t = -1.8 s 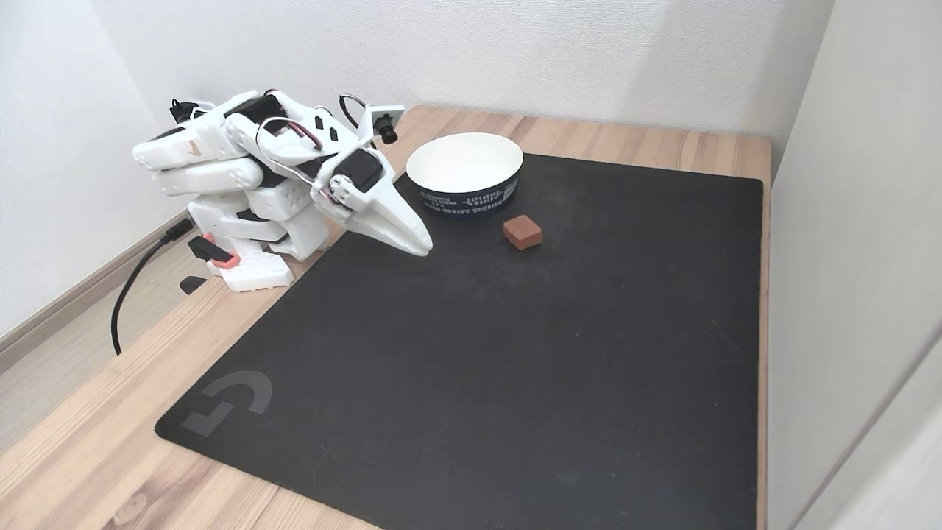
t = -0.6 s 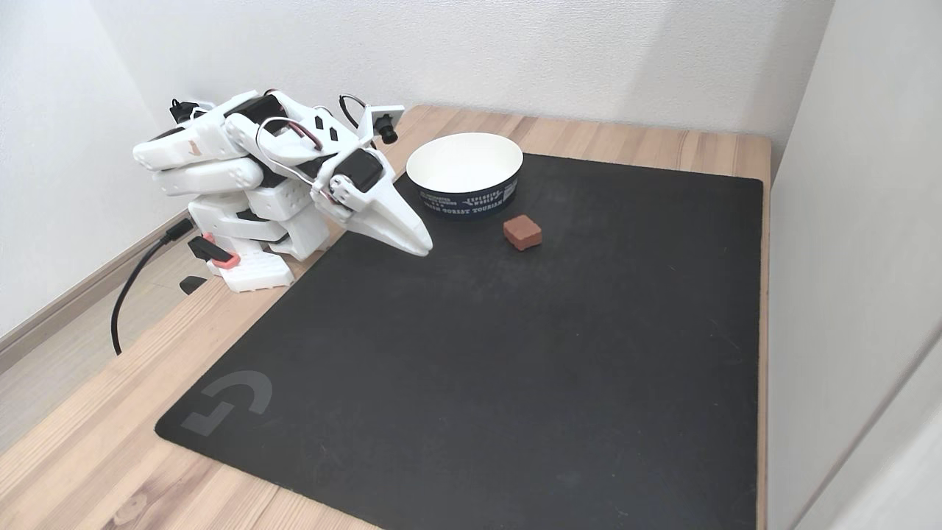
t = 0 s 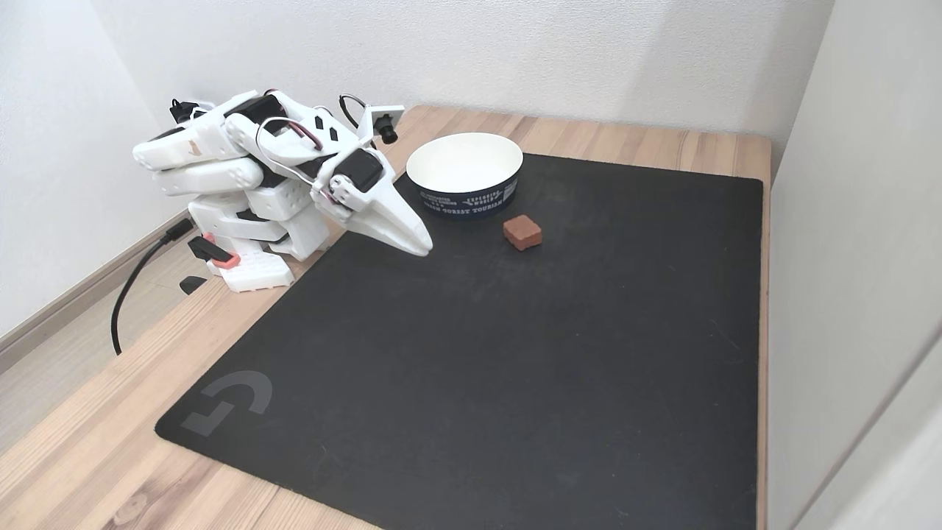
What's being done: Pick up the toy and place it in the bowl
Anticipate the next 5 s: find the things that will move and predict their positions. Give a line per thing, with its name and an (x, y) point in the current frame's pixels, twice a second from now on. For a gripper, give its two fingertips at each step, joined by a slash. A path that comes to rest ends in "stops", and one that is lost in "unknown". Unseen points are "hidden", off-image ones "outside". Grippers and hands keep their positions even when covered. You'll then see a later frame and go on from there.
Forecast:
gripper: (428, 256)/(428, 256) (428, 256)/(428, 256) (428, 256)/(428, 256) (427, 257)/(427, 256) (427, 256)/(427, 256) (434, 222)/(435, 222) (503, 188)/(504, 187) (545, 194)/(546, 193) (532, 208)/(532, 207) (517, 208)/(518, 208) (517, 209)/(518, 208)

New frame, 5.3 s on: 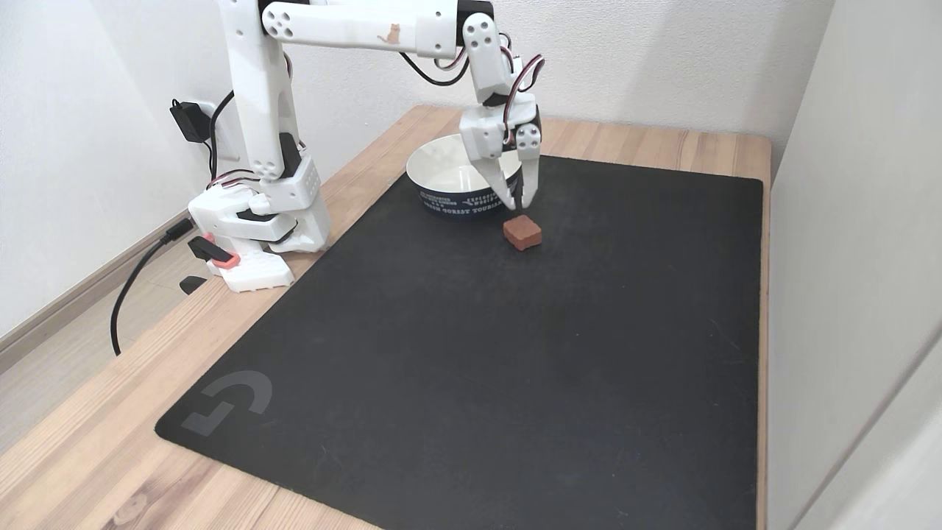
small brown block: (523, 233) (523, 233) (523, 233) (523, 233) (523, 233) (523, 233) (522, 233) (523, 228) (542, 207) (525, 190) (499, 173)
gripper: (517, 209)/(518, 208) (518, 210)/(518, 210) (518, 211)/(520, 210) (513, 214)/(546, 201) (501, 230)/(535, 221) (497, 249)/(530, 243) (495, 254)/(529, 248) (505, 251)/(513, 249) (525, 236)/(533, 234) (543, 138)/(550, 132) (472, 146)/(478, 141)

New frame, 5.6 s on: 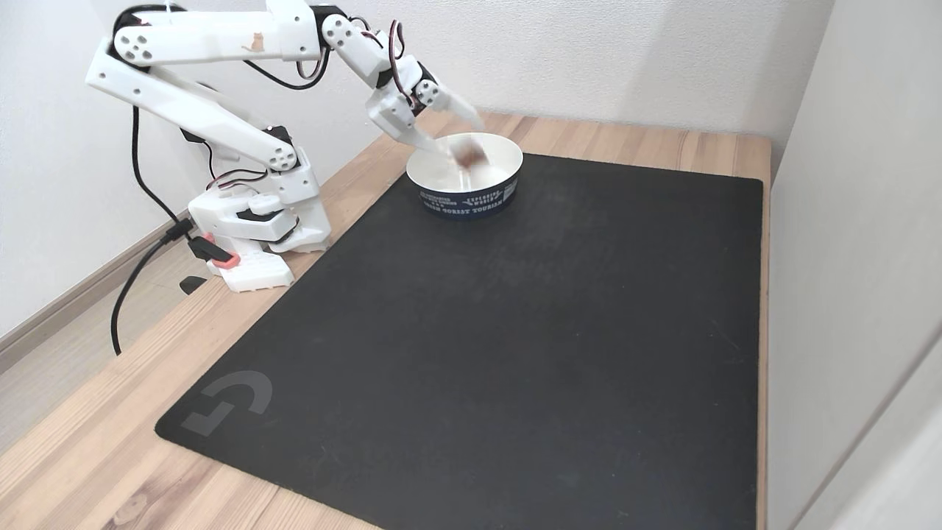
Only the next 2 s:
small brown block: (468, 153) (492, 178) stops
gripper: (458, 156)/(475, 141) (471, 156)/(486, 143) (477, 155)/(477, 155) (439, 246)/(439, 246) (421, 264)/(422, 264)

